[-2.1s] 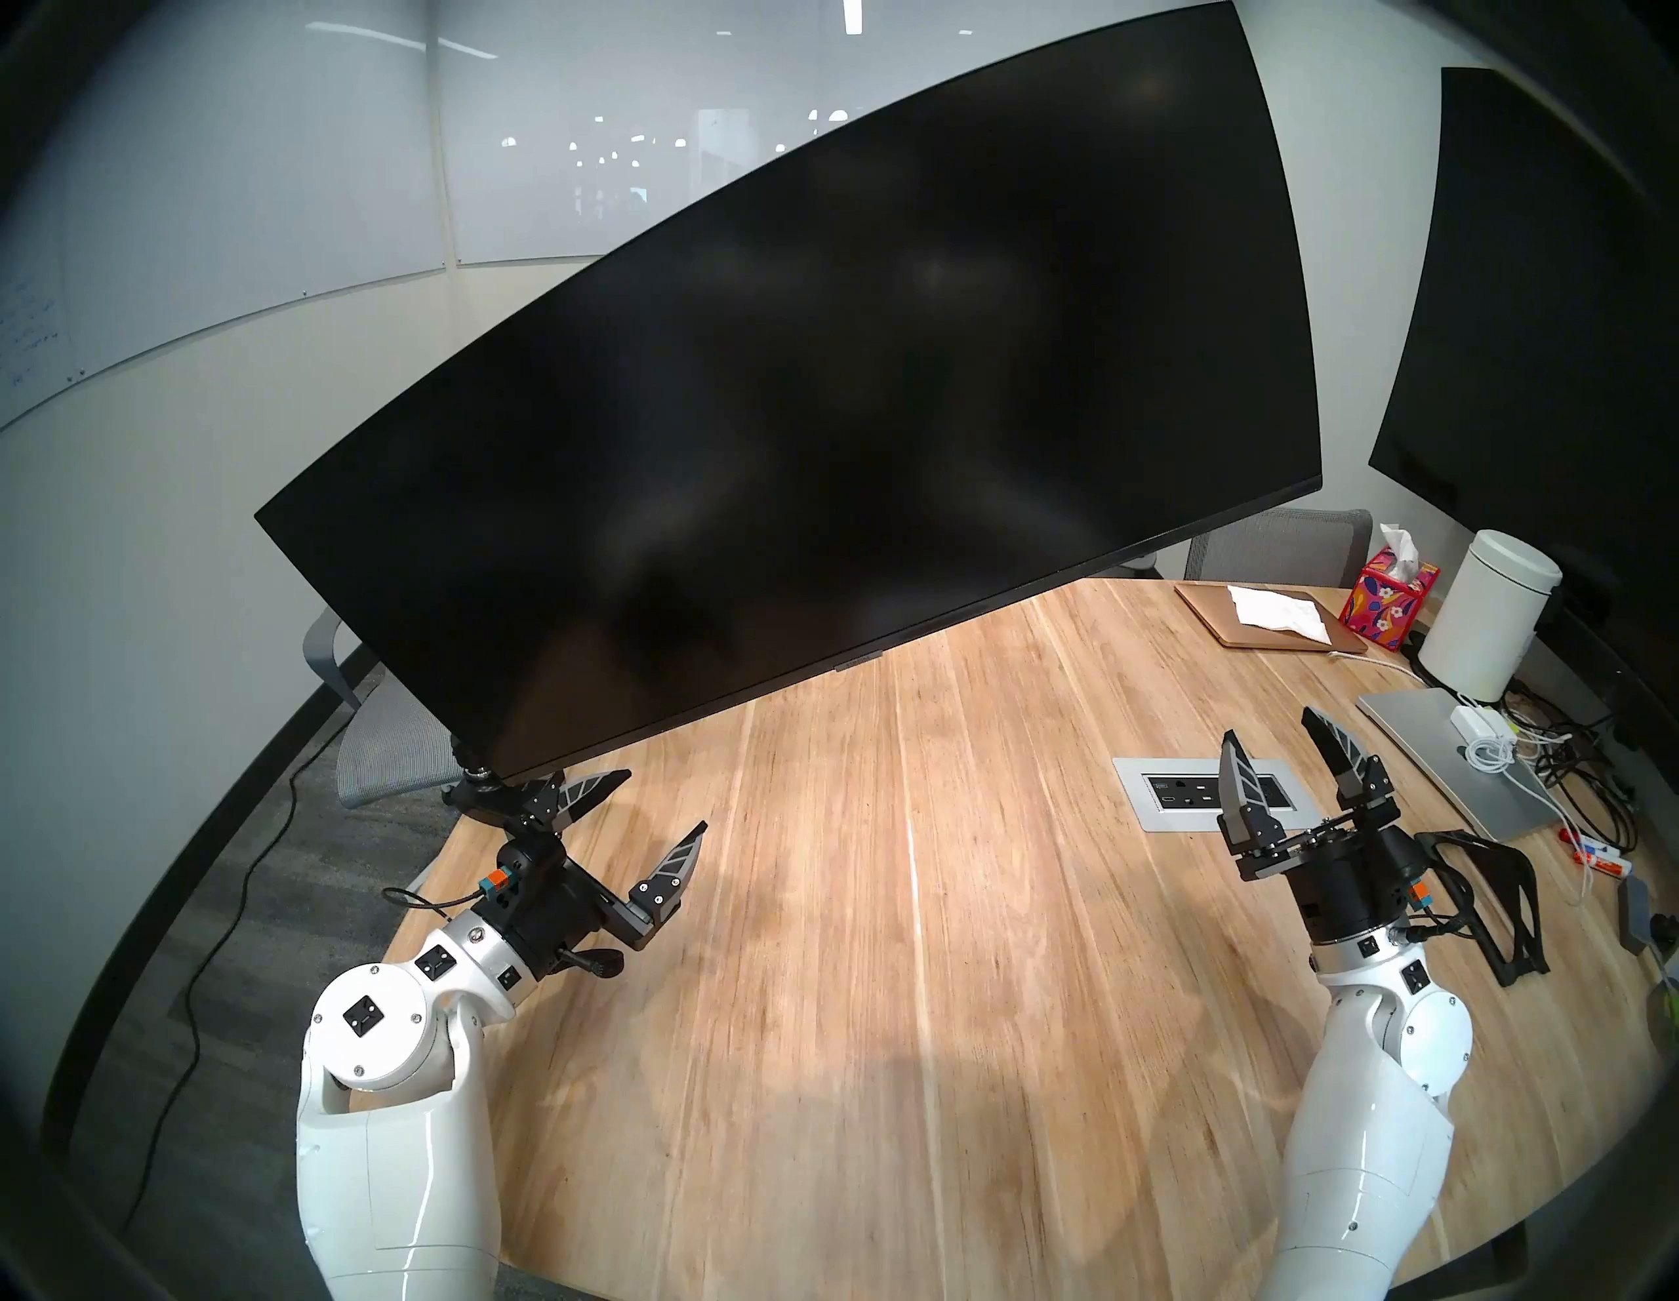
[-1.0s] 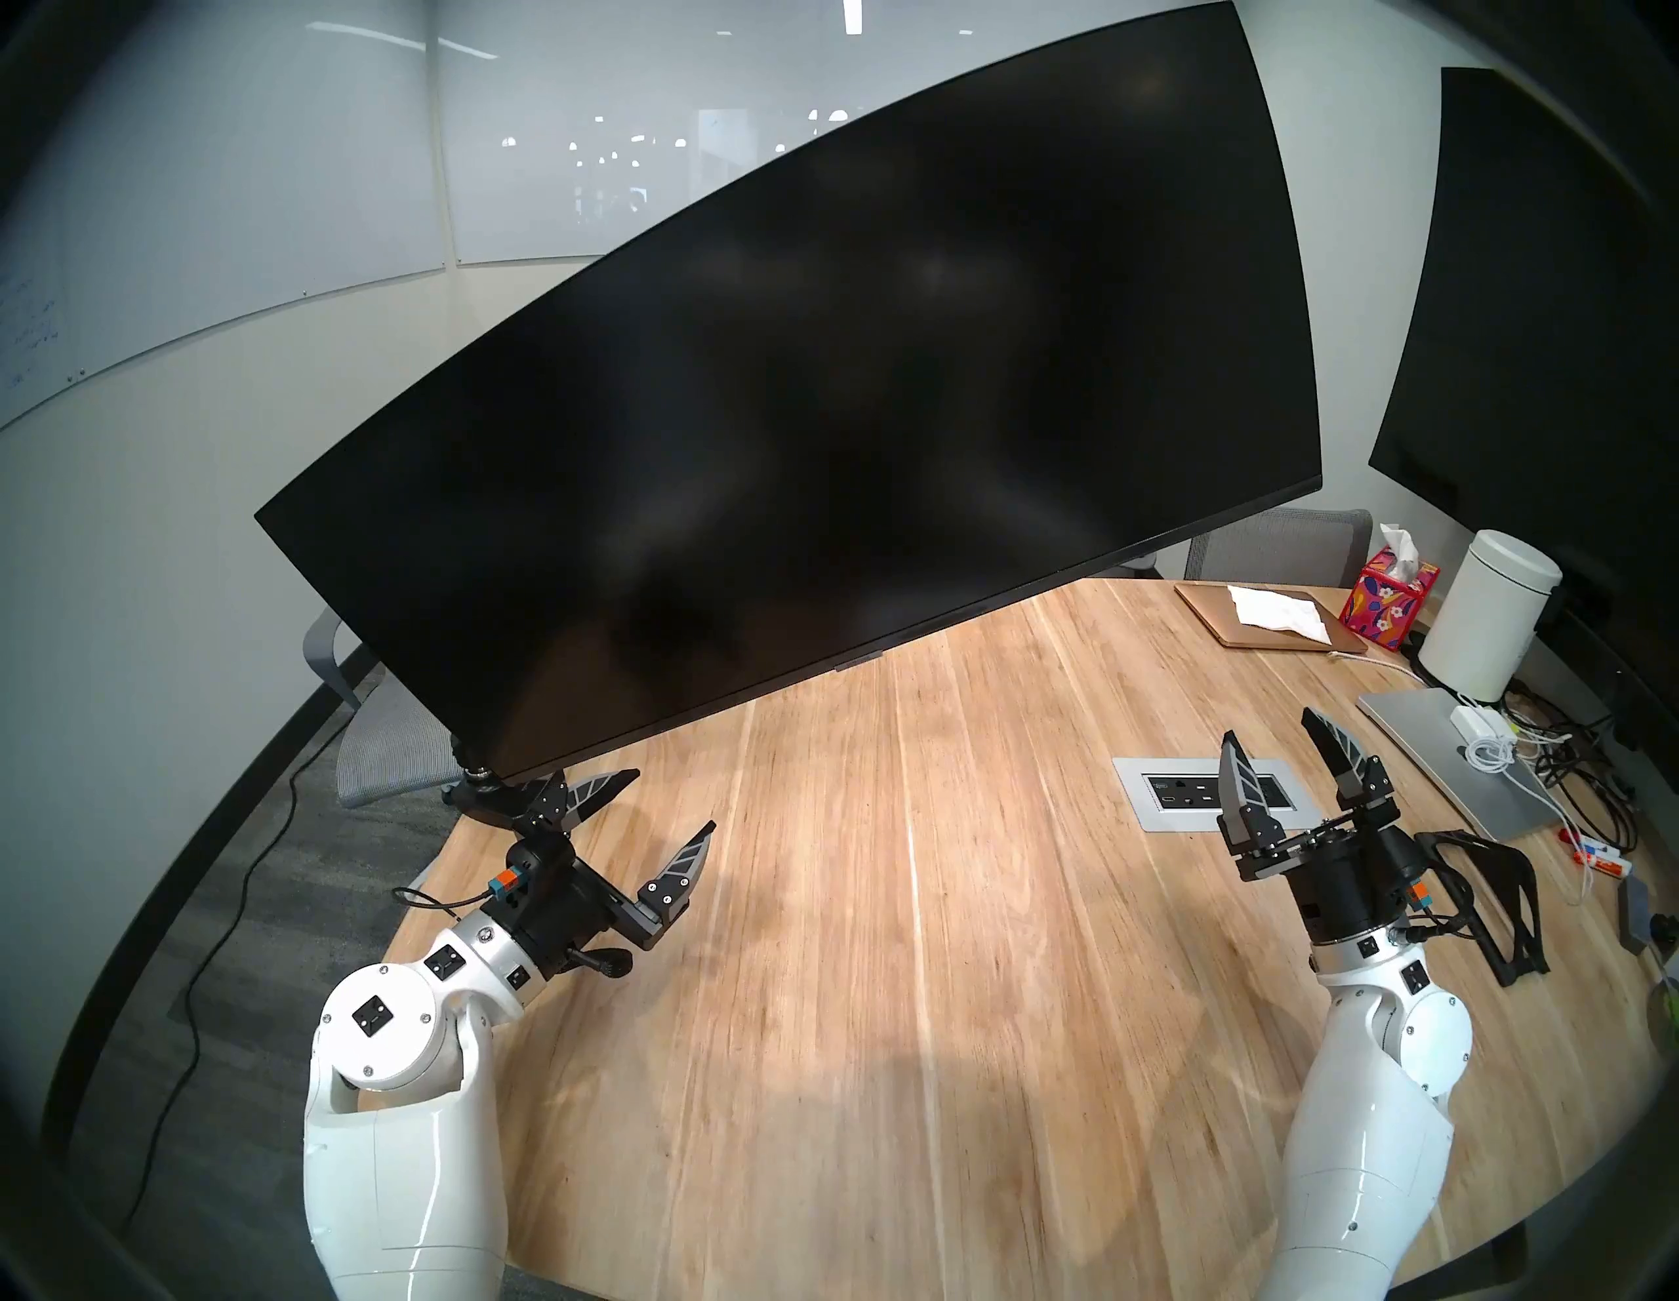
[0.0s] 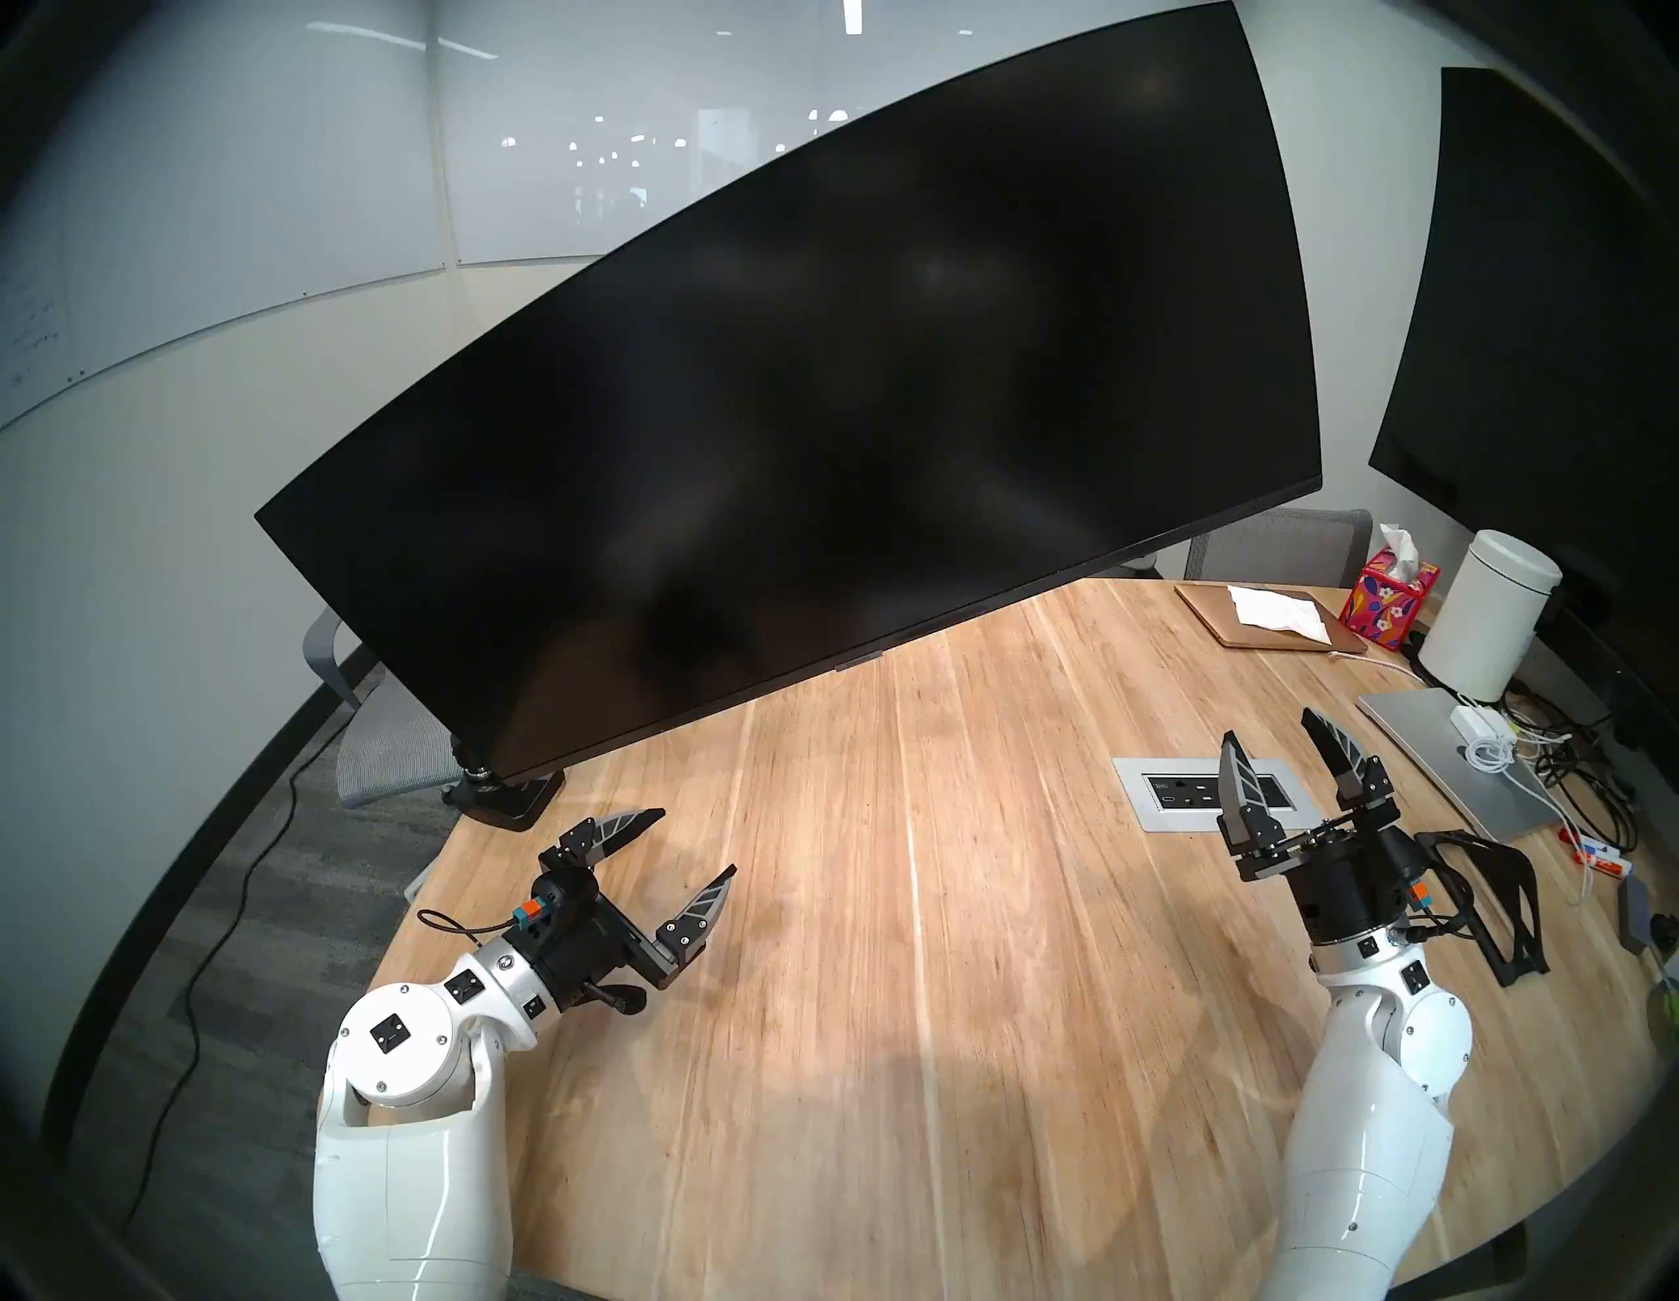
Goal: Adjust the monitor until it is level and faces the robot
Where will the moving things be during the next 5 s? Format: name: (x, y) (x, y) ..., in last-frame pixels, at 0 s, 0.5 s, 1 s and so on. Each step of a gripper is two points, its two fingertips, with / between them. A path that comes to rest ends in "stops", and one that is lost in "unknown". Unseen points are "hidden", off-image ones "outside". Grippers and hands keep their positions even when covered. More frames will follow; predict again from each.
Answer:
robot's left gripper: (668, 809)/(732, 862) (660, 812)/(724, 858) (627, 816)/(693, 860) (516, 850)/(580, 890) (537, 827)/(599, 874) (553, 830)/(611, 876) (571, 847)/(591, 866) (571, 856)/(573, 858) stops

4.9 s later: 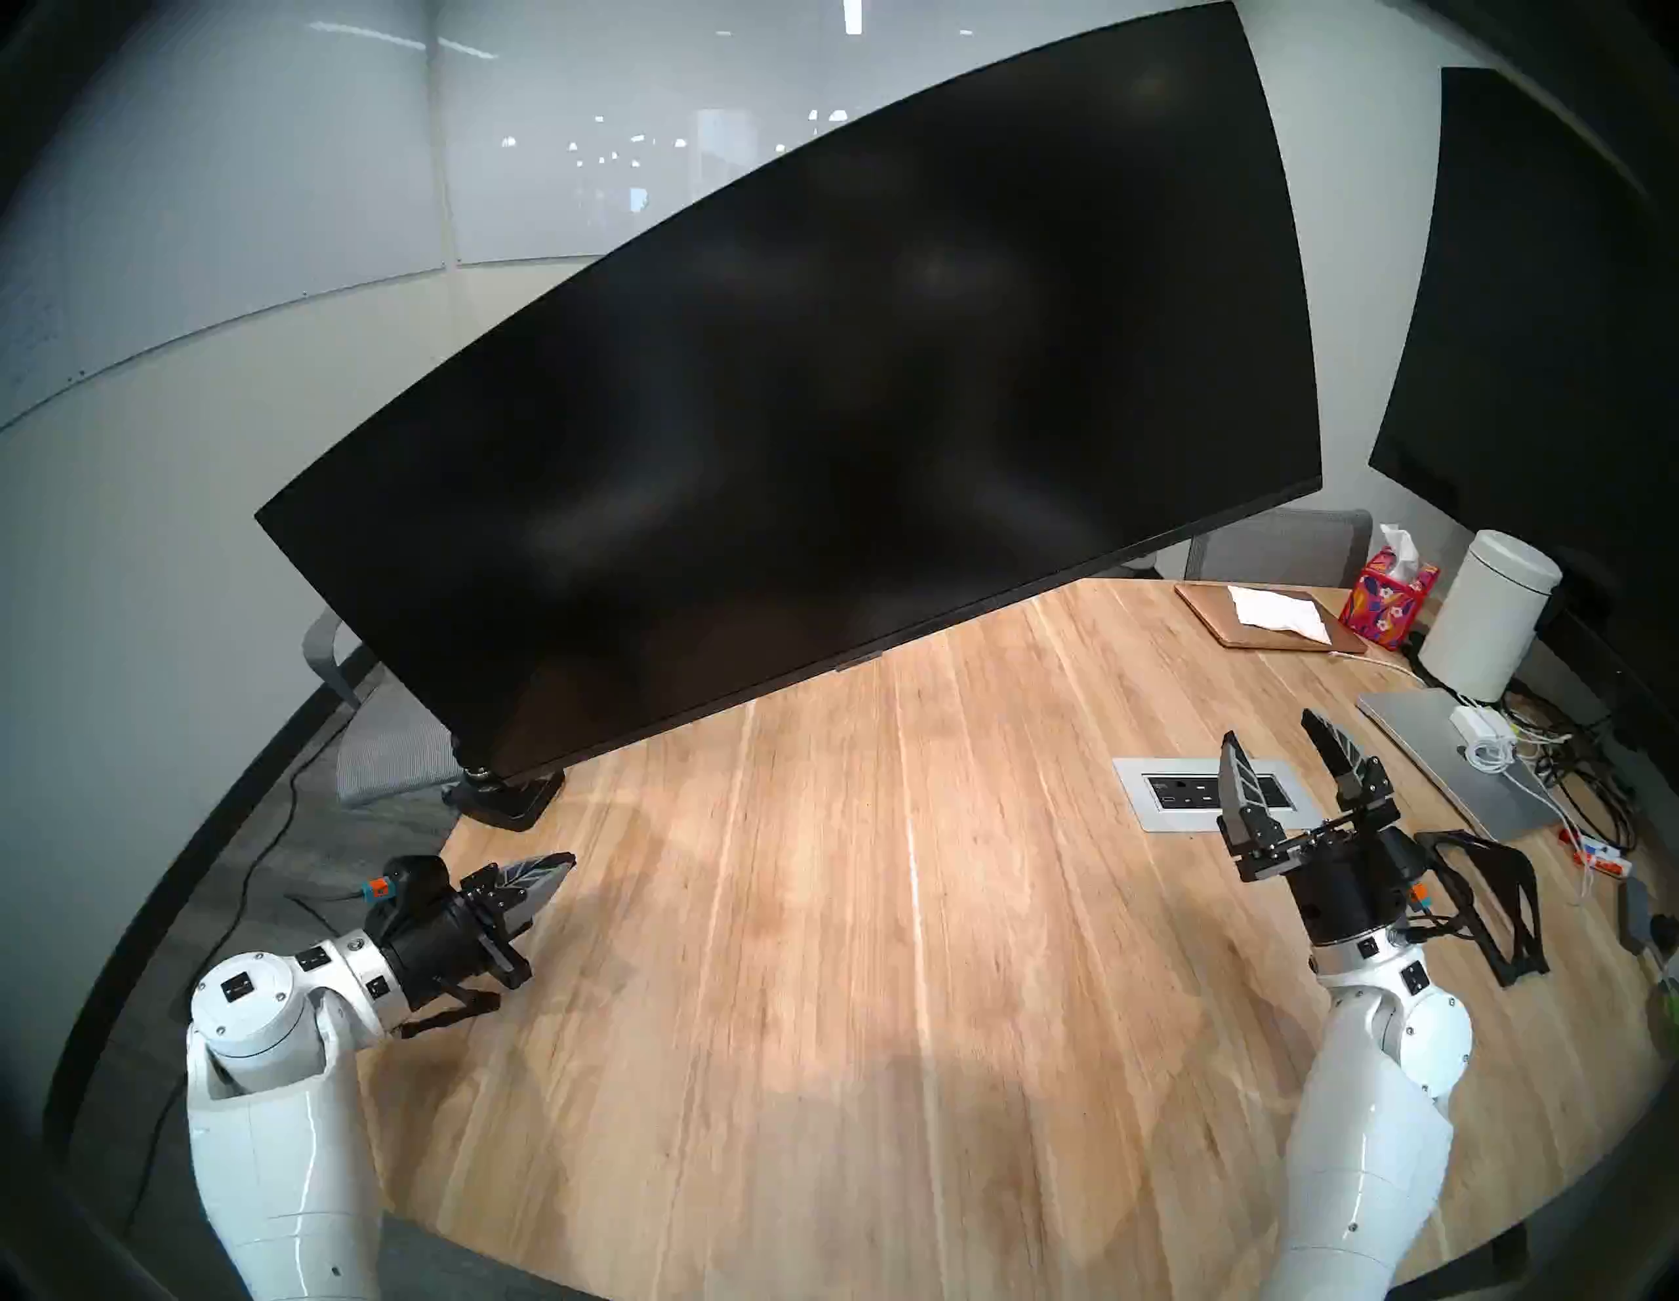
robot's left gripper: (571, 854)/(573, 855) (569, 859)/(571, 861) (650, 866)/(652, 867) (729, 830)/(731, 831) (694, 769)/(696, 769) (634, 751)/(637, 751) (643, 736)/(645, 737) (638, 723)/(640, 724) (628, 720)/(630, 720) (622, 723)/(625, 724) (611, 735)/(614, 736)

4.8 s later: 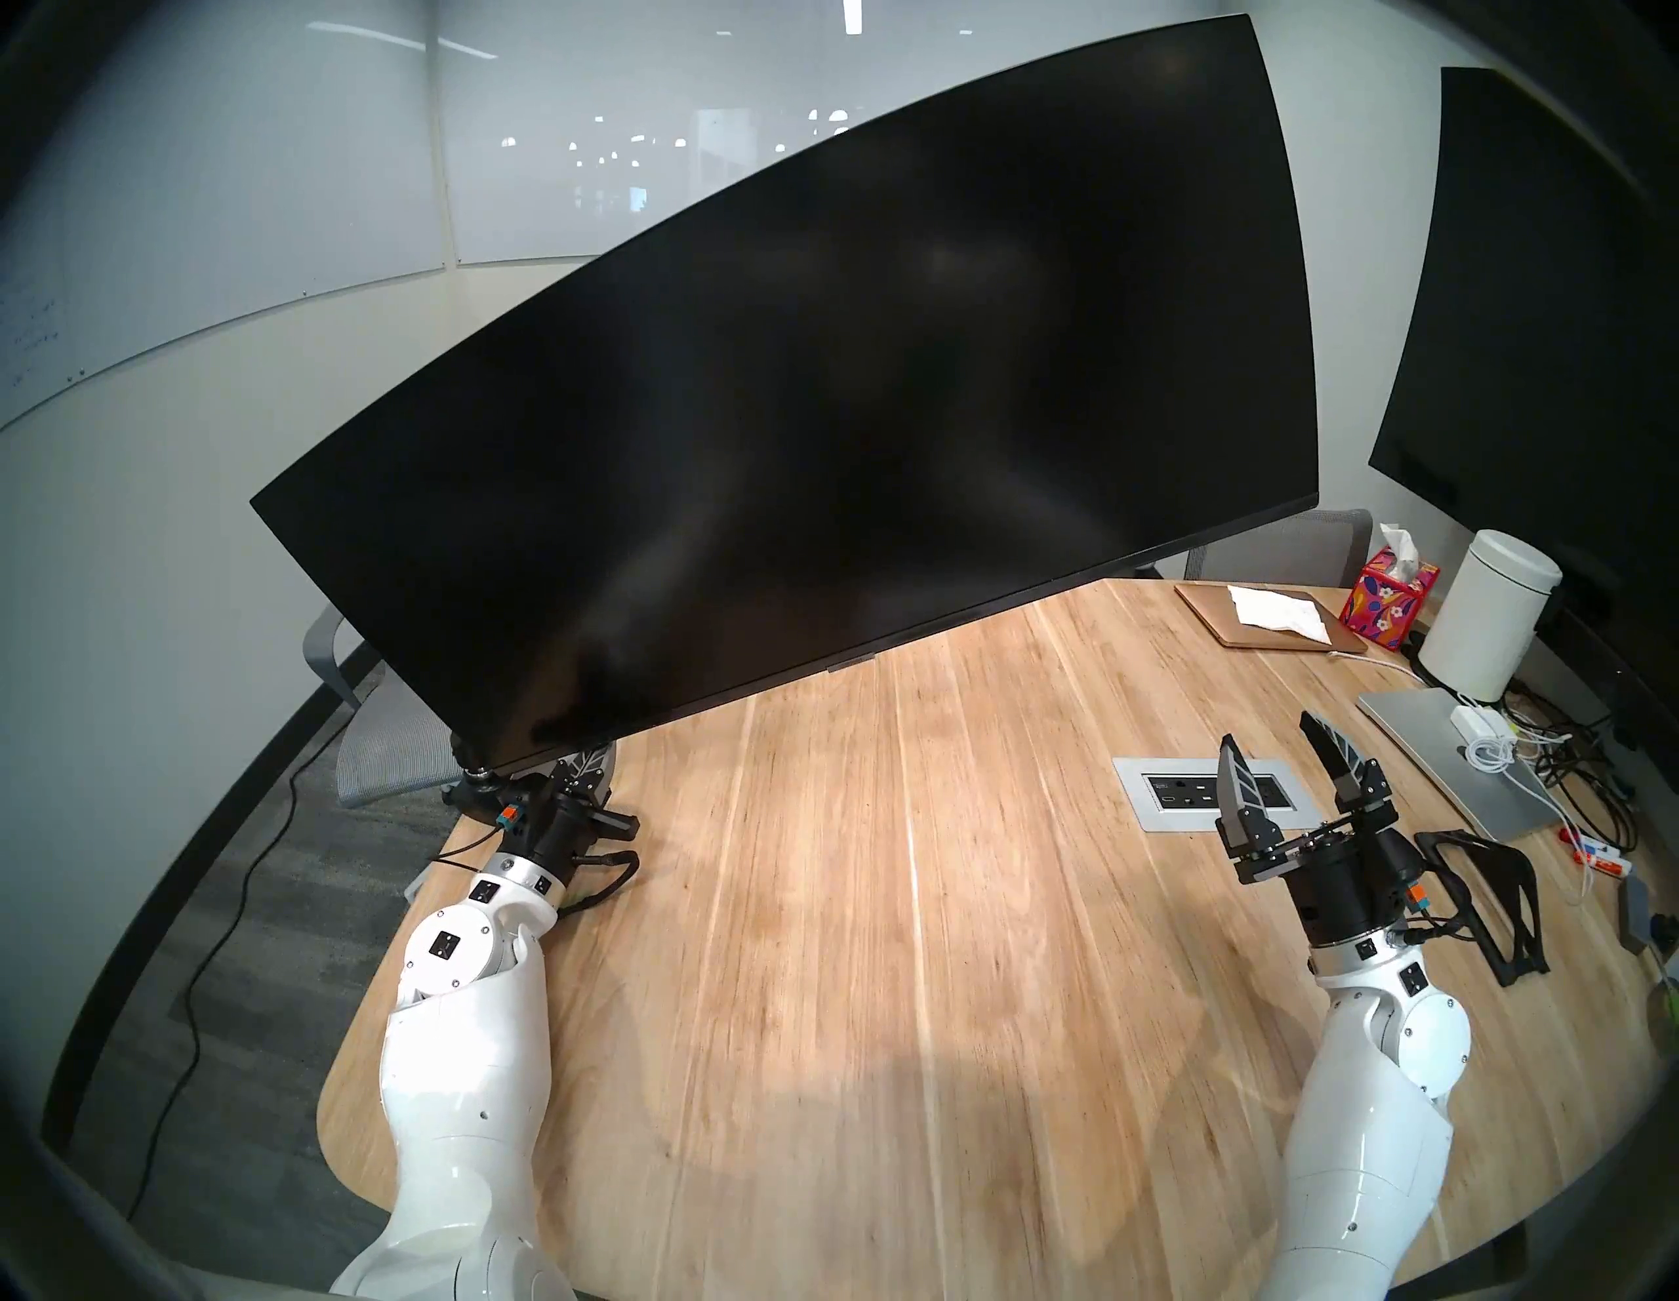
black curved monitor: (808, 425) (808, 425) (805, 423) (800, 422) (785, 422) (770, 422) (752, 421) (733, 420) (717, 420) stops
robot's left gripper: (610, 730)/(613, 730) (615, 736)/(617, 736) (621, 726)/(624, 726) (621, 721)/(624, 721) (618, 713)/(621, 713) (617, 706)/(620, 706) (603, 699)/(605, 699) (576, 692)/(579, 693) (537, 667)/(540, 667) (496, 657)/(499, 658) (440, 666)/(444, 666)

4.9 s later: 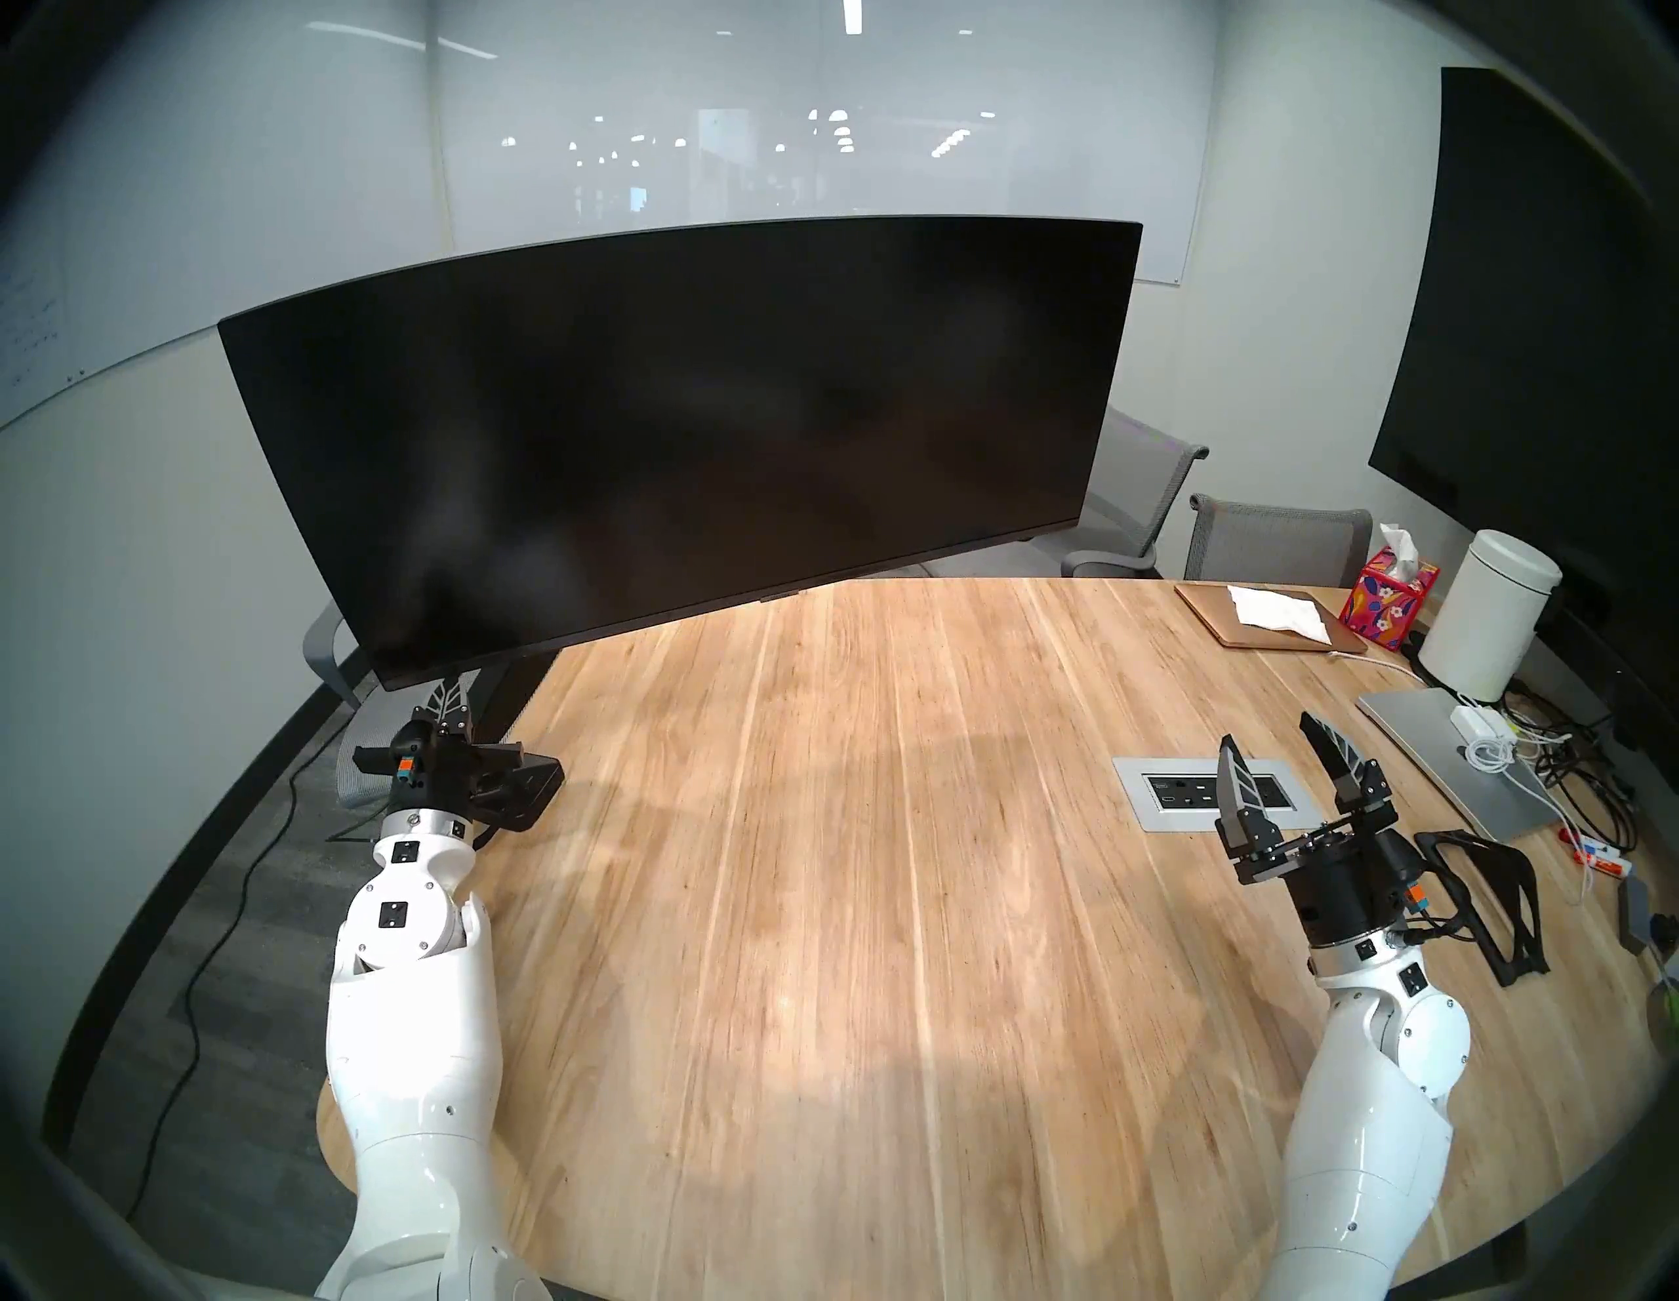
robot's left gripper: (450, 665)/(454, 665) (426, 664)/(429, 664) (419, 650)/(423, 650) (417, 644)/(420, 644) (418, 644)/(422, 644) (416, 638)/(419, 638) (415, 630)/(419, 630) (428, 649)/(431, 649) (455, 664)/(458, 664) (466, 674)/(469, 674) (456, 691)/(459, 691)

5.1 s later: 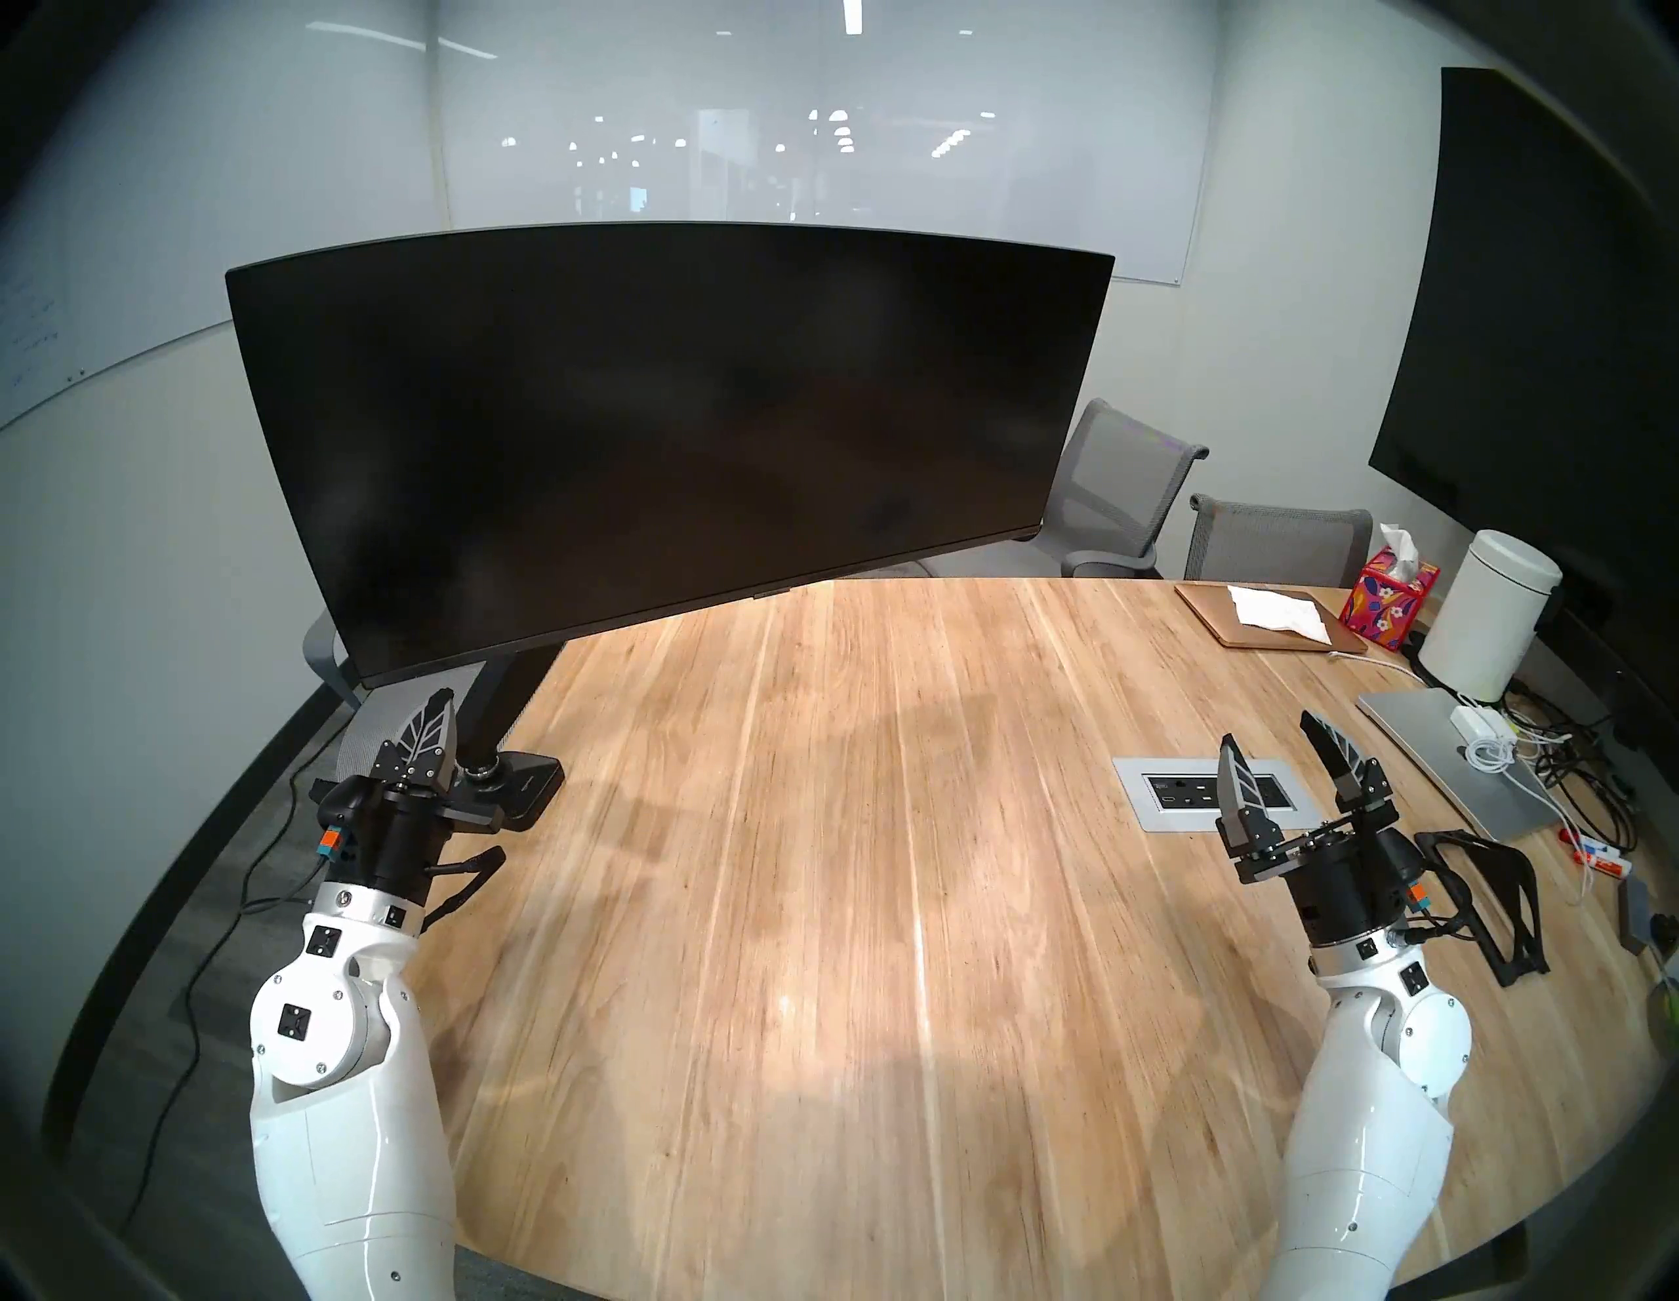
robot's left gripper: (446, 689)/(449, 690) (412, 675)/(415, 675) (402, 649)/(405, 649) (416, 641)/(419, 642) (409, 634)/(412, 634) (405, 625)/(408, 625) (405, 618)/(408, 618) (406, 614)/(409, 614) stops

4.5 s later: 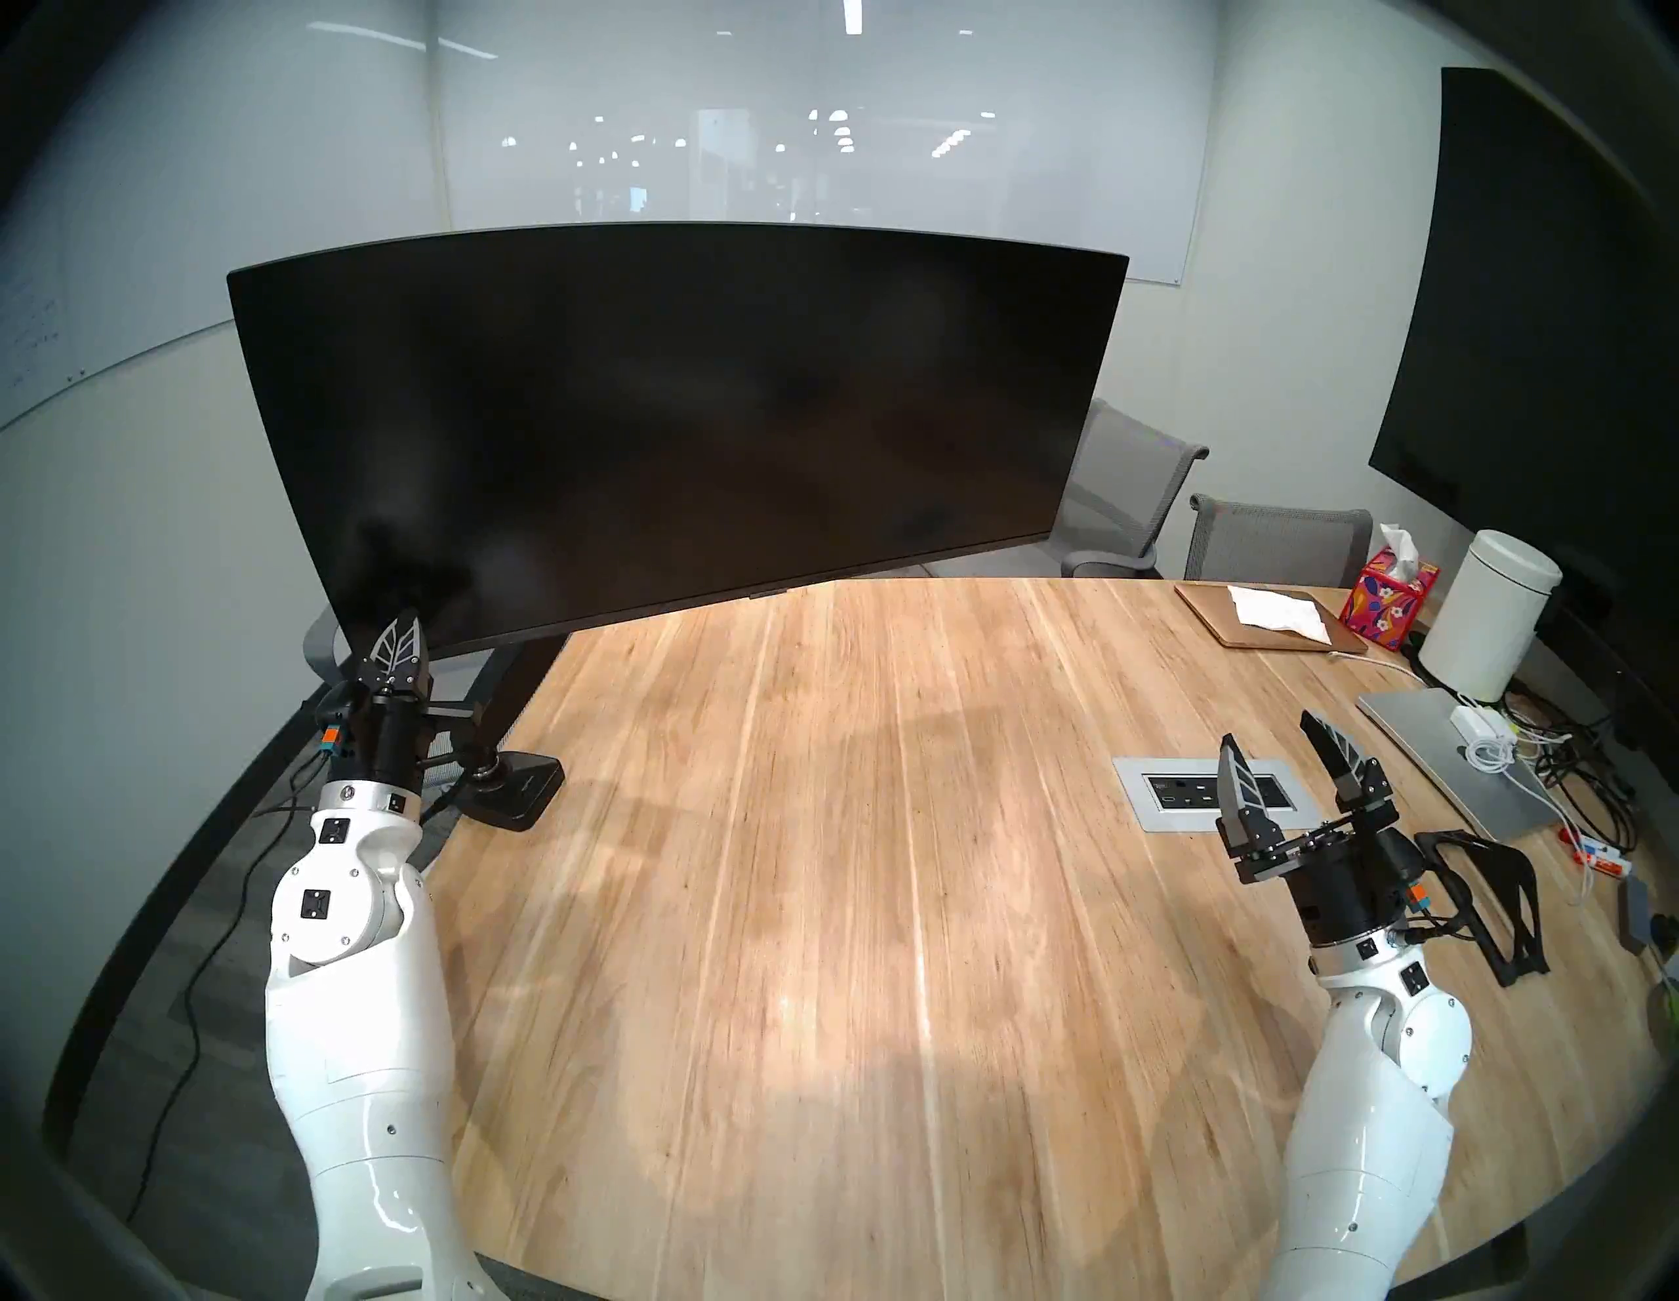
robot's left gripper: (408, 608)/(412, 607) (411, 605)/(414, 605) (414, 602)/(417, 601) (416, 598)/(419, 598) (417, 596)/(420, 596) (418, 595)/(421, 594) (421, 595)/(424, 595) (425, 591)/(428, 591) stops

